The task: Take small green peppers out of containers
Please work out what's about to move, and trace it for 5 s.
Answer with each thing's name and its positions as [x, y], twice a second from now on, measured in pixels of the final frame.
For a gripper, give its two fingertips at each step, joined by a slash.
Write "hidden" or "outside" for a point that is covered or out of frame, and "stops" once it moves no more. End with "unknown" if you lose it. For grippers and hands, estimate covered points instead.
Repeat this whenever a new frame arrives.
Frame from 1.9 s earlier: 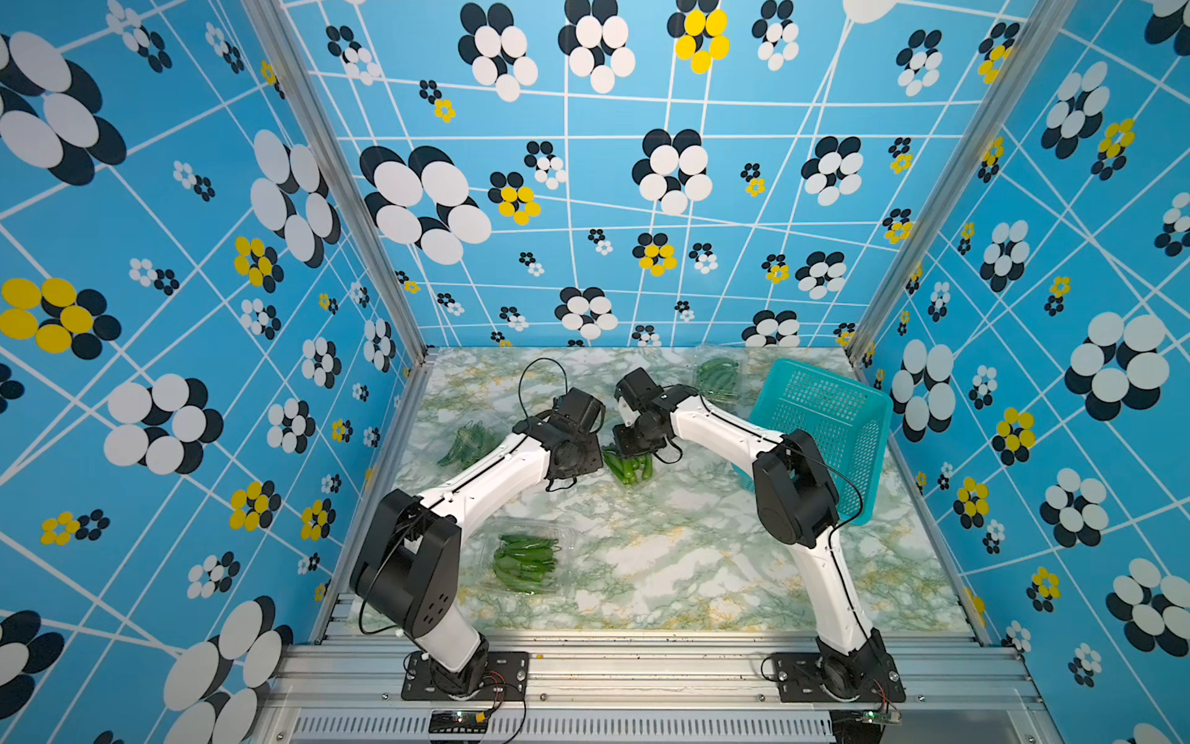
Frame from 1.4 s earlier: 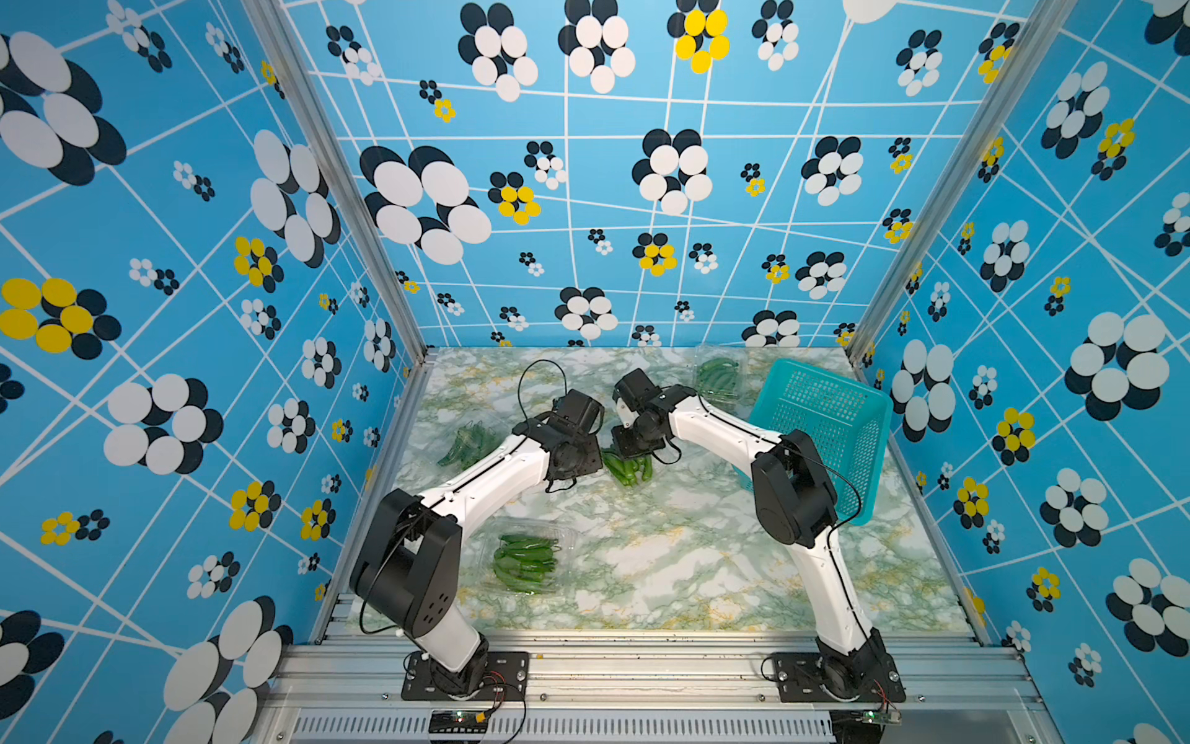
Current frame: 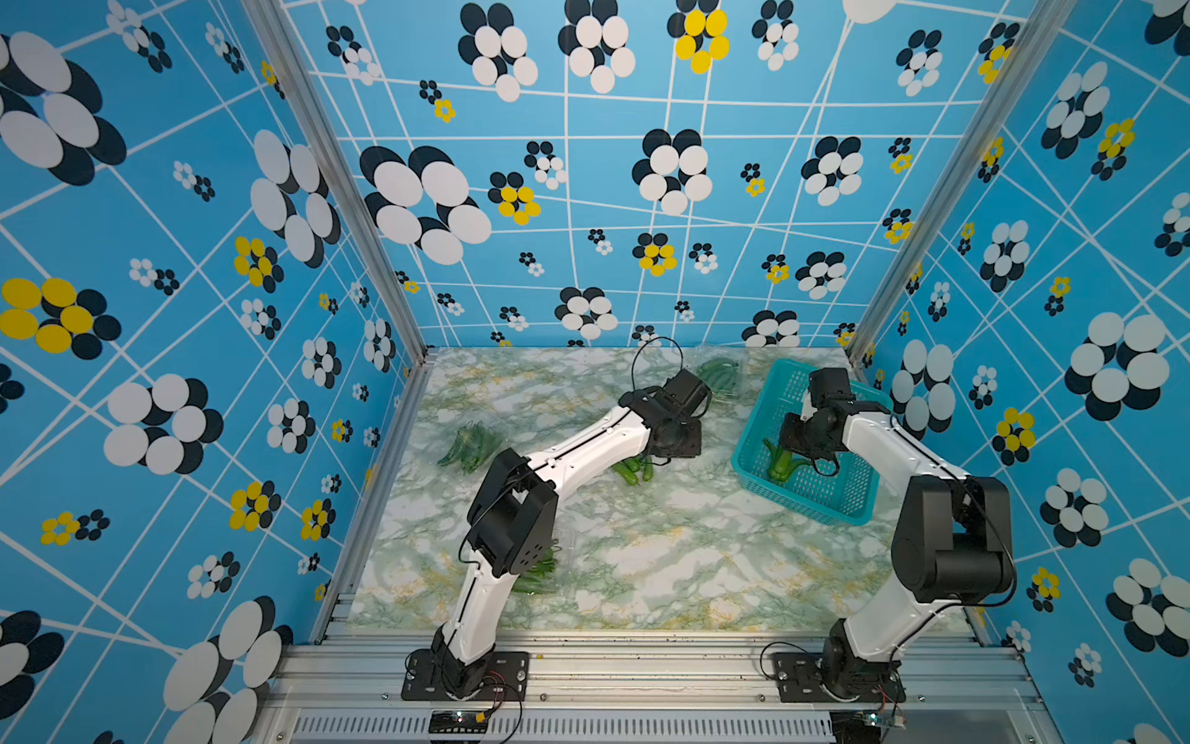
small green pepper: [634, 467] [634, 464] [631, 457] [627, 462] [629, 464] [630, 465] [627, 458] [643, 428] [706, 409] [728, 428] [750, 447]
left gripper: [692, 452]/[682, 454] [656, 457]/[648, 461] [607, 463]/[601, 467] [584, 470]/[578, 473] [584, 471]/[578, 475] [584, 472]/[578, 476] [584, 472]/[578, 476] [595, 466]/[589, 469] [623, 450]/[617, 454] [633, 449]/[627, 453] [642, 449]/[637, 452]
right gripper: [779, 445]/[786, 452] [744, 430]/[754, 442] [658, 414]/[666, 429] [619, 446]/[633, 460] [616, 454]/[631, 466] [618, 457]/[630, 466] [621, 454]/[628, 461] [644, 429]/[651, 437] [706, 408]/[712, 416] [728, 419]/[735, 427] [750, 430]/[757, 439]

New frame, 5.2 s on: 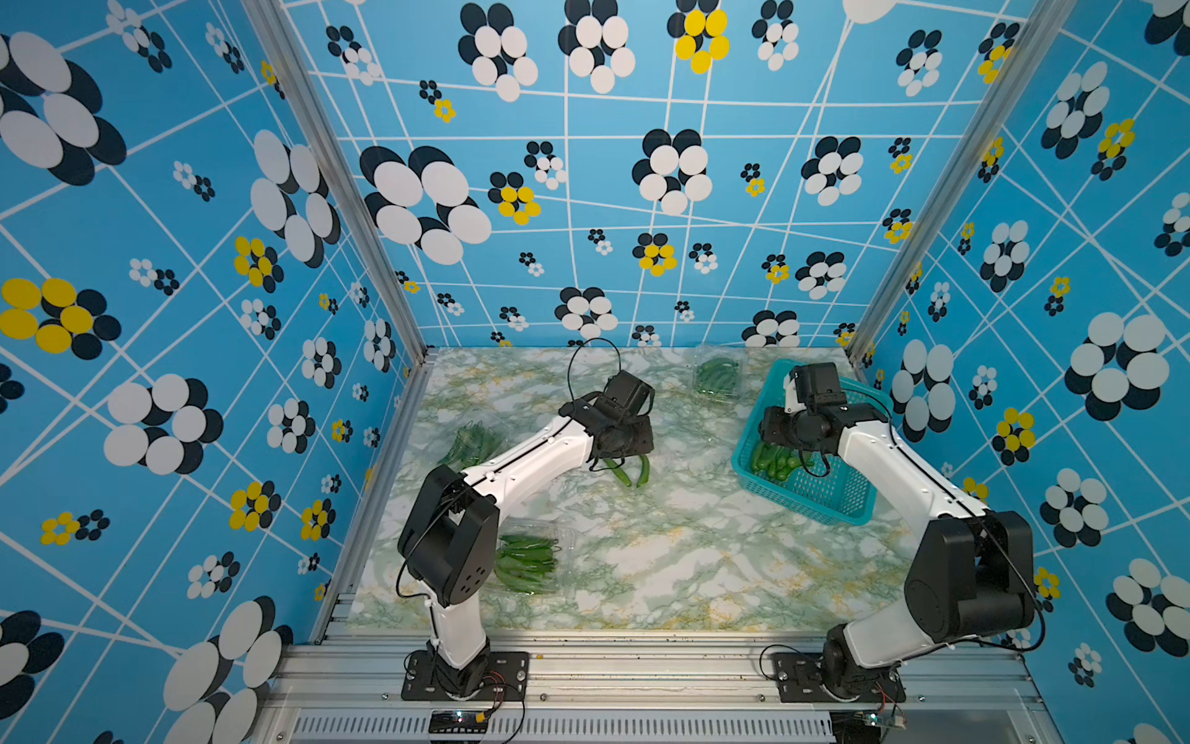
small light green pepper: [617, 471] [617, 471] [617, 471] [617, 471] [621, 476] [625, 481] [630, 479] [696, 421] [771, 440] [776, 446] [779, 449]
curved small green pepper: [643, 469] [643, 469] [643, 469] [643, 469] [645, 473] [648, 478] [652, 465] hidden [808, 449] [805, 467] [803, 477]
left gripper: [647, 448]/[642, 452] [627, 452]/[622, 456] [604, 457]/[598, 461] [604, 458]/[599, 461] [604, 458]/[598, 461] [603, 458]/[597, 461] [602, 457]/[597, 460] [629, 441]/[624, 445] [685, 432]/[677, 436] stops
right gripper: [761, 435]/[768, 445] [707, 436]/[717, 451] [647, 441]/[657, 455] [638, 448]/[649, 461] [637, 456]/[649, 466] [636, 465]/[649, 472] [642, 455]/[652, 459] [720, 408]/[726, 414] [801, 432]/[806, 439] [797, 439]/[804, 448] [781, 437]/[790, 449]

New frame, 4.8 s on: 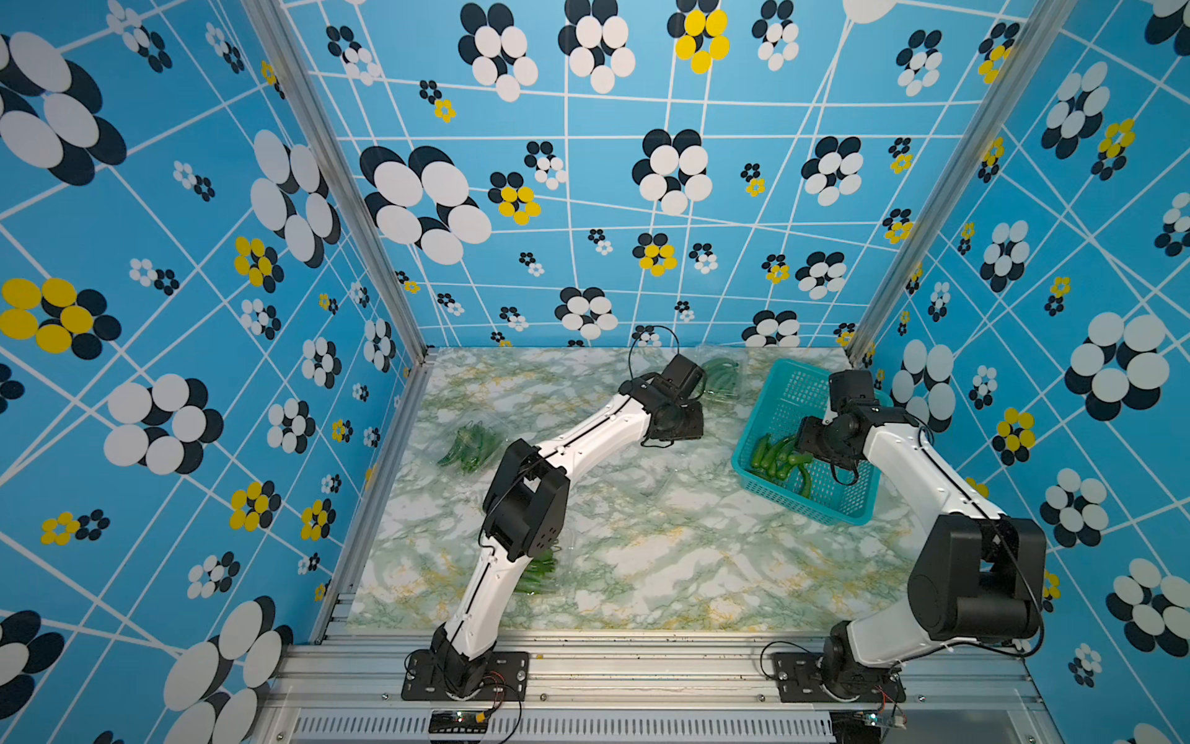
clear clamshell container of green peppers: [718, 379] [718, 379] [718, 379] [718, 379] [718, 379] [718, 379] [716, 379] [712, 379] [703, 379] [667, 389] [645, 394]
left gripper: [699, 433]/[692, 437] [686, 435]/[679, 439] [681, 428]/[673, 432] [671, 417]/[665, 422] [664, 411]/[658, 417] [658, 411]/[653, 417] [658, 411]/[653, 417] [654, 405]/[649, 411] [642, 405]/[636, 411] [631, 408]/[625, 413] [618, 400]/[612, 407]
right gripper: [796, 443]/[803, 452] [764, 432]/[775, 446] [740, 365]/[747, 378] [724, 361]/[731, 374] [714, 360]/[721, 373] [714, 363]/[720, 374] [716, 365]/[720, 372] [710, 368]/[714, 376] [703, 370]/[707, 378] [681, 396]/[685, 405] [668, 403]/[671, 415]

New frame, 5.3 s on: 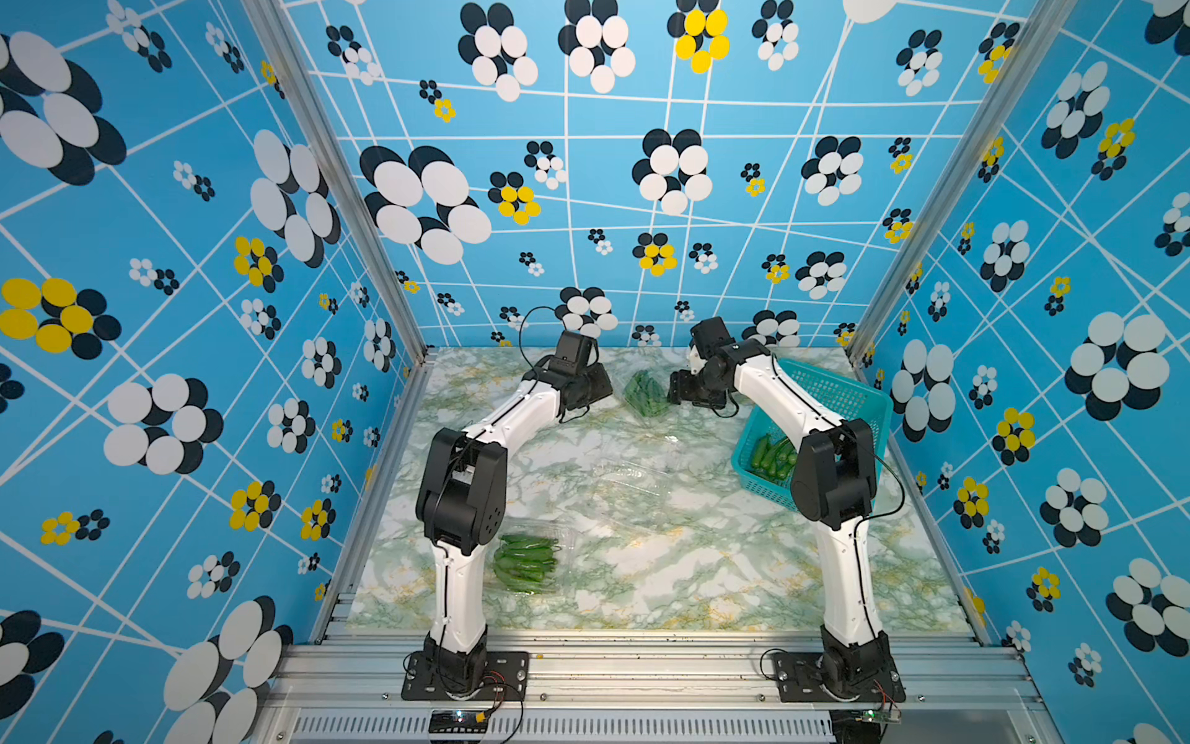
clear clamshell container of green peppers: [645, 394] [645, 394] [651, 398] [662, 403] [673, 409] [670, 410] [663, 412] [684, 419] [703, 432] stops
left gripper: [608, 387]/[601, 396] [617, 363]/[612, 374] [634, 353]/[630, 365] [651, 358]/[647, 371] [667, 365]/[662, 378] [663, 370]/[658, 383] [651, 376]/[646, 389] [655, 385]/[649, 397] [671, 400]/[666, 411] [670, 391]/[666, 404] [673, 428]/[668, 438]
right gripper: [669, 391]/[671, 404] [669, 381]/[669, 394] [679, 409]/[675, 422] [667, 461]/[681, 472] [647, 504]/[669, 513] [613, 491]/[636, 502] [592, 471]/[616, 480] [650, 428]/[667, 436] [682, 393]/[695, 398] [694, 404]/[705, 408] [696, 416]/[708, 418]

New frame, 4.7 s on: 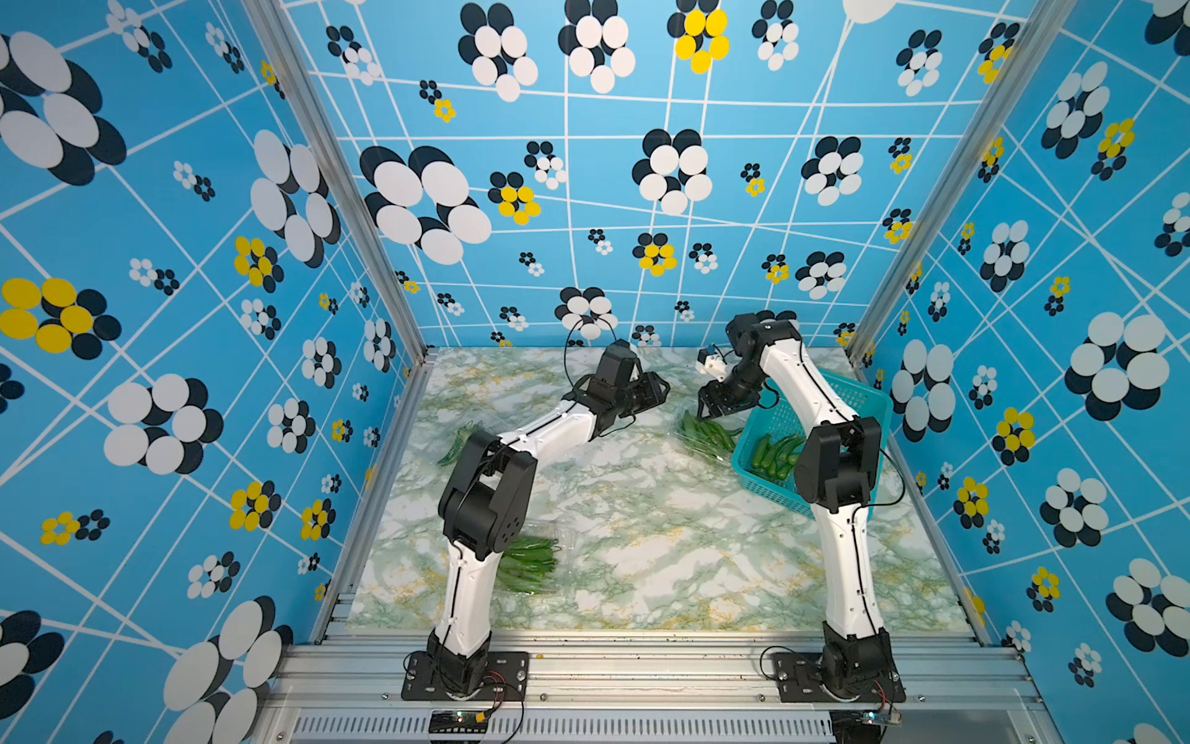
clear clamshell container of green peppers: [708, 437] [707, 437] [708, 437] [705, 437] [696, 446] [688, 456] stops
left gripper: [667, 385]/[664, 398] [675, 446]/[669, 455] [673, 461]/[670, 467] [674, 462]/[670, 467] [667, 464]/[663, 470] [660, 467]/[656, 472] [650, 458]/[647, 463] stops
right gripper: [697, 413]/[708, 417] [694, 419]/[707, 421] [691, 422]/[703, 424] [696, 402]/[707, 404] [691, 415]/[702, 417] [686, 428]/[697, 430] [681, 436]/[692, 438] stops

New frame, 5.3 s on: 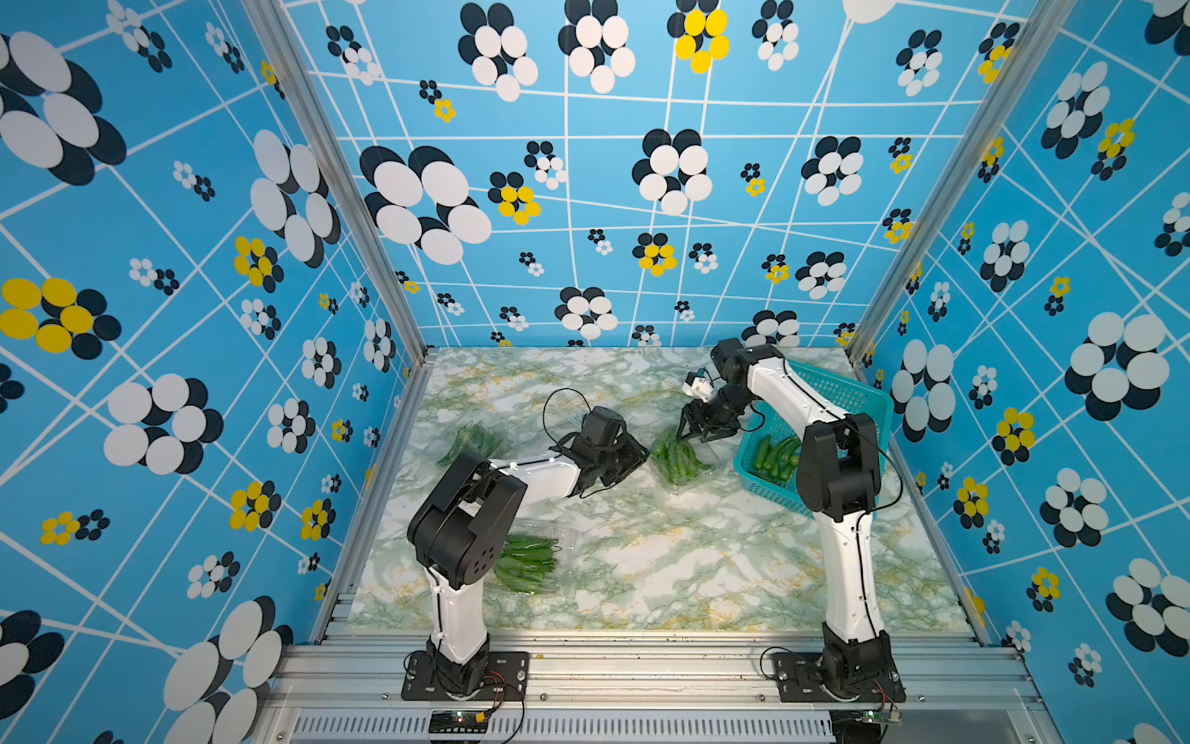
right gripper: [677, 437]/[686, 439] [675, 437]/[684, 439] [675, 437]/[684, 439] [674, 436]/[683, 438] [672, 436]/[681, 438] [671, 418]/[681, 421] [659, 417]/[672, 423] [646, 452]/[659, 464] [639, 463]/[655, 478] stops

